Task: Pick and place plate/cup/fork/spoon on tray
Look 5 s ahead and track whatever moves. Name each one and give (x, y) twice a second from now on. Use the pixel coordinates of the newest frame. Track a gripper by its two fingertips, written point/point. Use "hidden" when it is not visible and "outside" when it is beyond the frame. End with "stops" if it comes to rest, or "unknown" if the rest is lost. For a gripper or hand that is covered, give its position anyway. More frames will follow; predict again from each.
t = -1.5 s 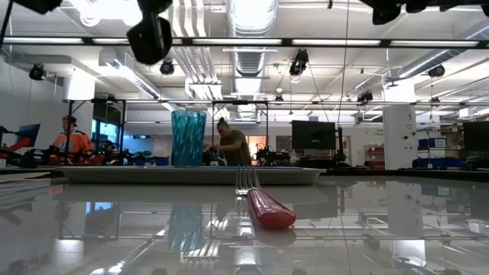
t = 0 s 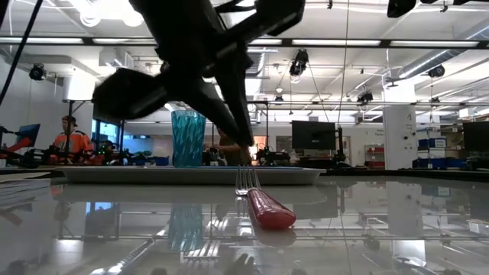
fork with red handle: (264, 202) (264, 202) (264, 202) (264, 202) (264, 202) (264, 202) (264, 202) (264, 202) (264, 202) (264, 202) (197, 202)
robot's left gripper: (247, 137)/(247, 137) (237, 161)/(249, 154) (218, 180)/(250, 164) (226, 198)/(259, 183) (190, 193)/(219, 188) (263, 112)/(275, 105) (328, 102)/(328, 102) (260, 157)/(260, 157) (236, 176)/(264, 171) (224, 201)/(262, 196) (222, 204)/(225, 204)

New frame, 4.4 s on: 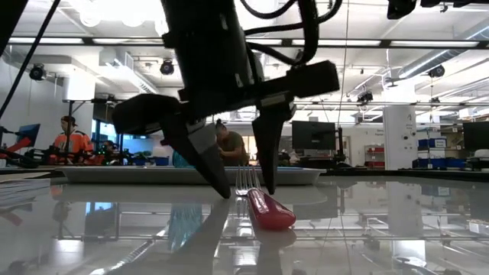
fork with red handle: (264, 202) (215, 202) (167, 178) (145, 111) (138, 109) (133, 135) (129, 162) (128, 164) (128, 164) (131, 161) (150, 125)
robot's left gripper: (227, 191)/(265, 186) (221, 204)/(237, 203) (216, 187)/(218, 187) (188, 88)/(190, 88) (154, 120)/(154, 120) (153, 132)/(154, 132) (141, 150)/(136, 161) (135, 159)/(129, 169) (134, 168)/(130, 174) (140, 164)/(139, 165) (156, 123)/(157, 123)

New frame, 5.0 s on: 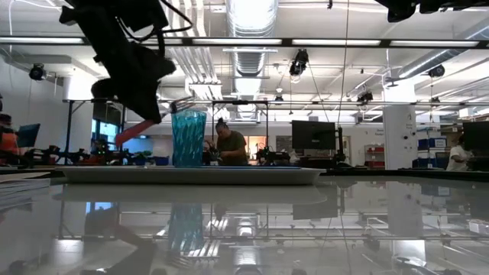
fork with red handle: (151, 122) hidden hidden hidden (144, 165) hidden hidden (148, 134) (170, 86) (195, 35) (196, 32)
robot's left gripper: (156, 122)/(157, 122) (156, 148)/(158, 147) (143, 162)/(148, 160) (154, 153)/(158, 152) (149, 144)/(151, 145) (139, 159)/(151, 163) (140, 175)/(148, 177) (147, 158)/(148, 158) (179, 116)/(180, 115) (194, 38)/(194, 37) (197, 36)/(197, 34)
robot's right gripper: outside outside outside outside outside outside outside outside outside outside outside/(241, 3)

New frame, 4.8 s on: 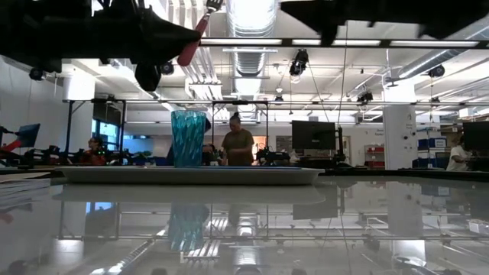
fork with red handle: (199, 32) (192, 32) (187, 32) (195, 51) (191, 99) (158, 135) (147, 156) (136, 166) stops
robot's left gripper: (197, 37)/(197, 36) (195, 28)/(195, 27) (189, 29)/(189, 27) (178, 31)/(177, 22) (151, 11)/(152, 2) (144, 6)/outside (144, 8)/outside (144, 7)/outside (150, 57)/(152, 49) (129, 143)/(129, 143) (127, 170)/(127, 170)
robot's right gripper: outside (197, 2)/(205, 17) (181, 4)/(182, 6) (189, 28)/(189, 30) (188, 101)/(189, 103) (145, 135)/(146, 137) (144, 140)/(149, 144) (139, 136)/(150, 146) (195, 108)/(202, 111) (260, 33)/(260, 33) (301, 29)/(301, 30)

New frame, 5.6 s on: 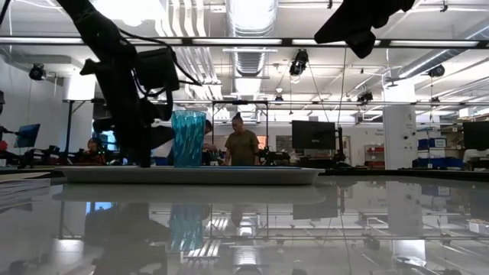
fork with red handle: (136, 166) (142, 166) hidden (148, 166) stops
robot's left gripper: (145, 168)/(145, 168) (169, 160)/(169, 160) (160, 177)/(160, 177) (129, 175)/(129, 175) (153, 135)/(153, 135) (155, 66)/(155, 66) (135, 70)/(135, 70) (133, 74)/(133, 74) (134, 87)/(134, 87) (134, 102)/(134, 102) (132, 118)/(132, 118)
robot's right gripper: (310, 29)/(310, 29) (311, 30)/(311, 30) (313, 33)/(313, 33) (314, 35)/(314, 35) (314, 47)/(314, 47) (323, 49)/(323, 49) (351, 37)/(351, 37) (386, 5)/(385, 5) (407, 7)/(407, 7) (410, 12)/(410, 12) (410, 13)/(409, 13)

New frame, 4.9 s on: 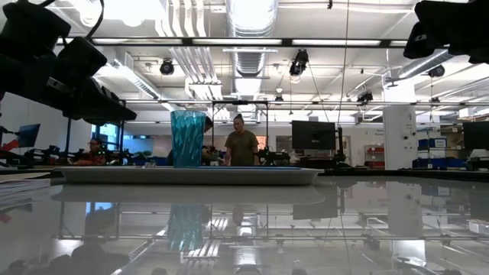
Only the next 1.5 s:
robot's left gripper: (133, 115)/(133, 115) (130, 132)/(130, 132) (126, 146)/(126, 146) (123, 155)/(123, 155)

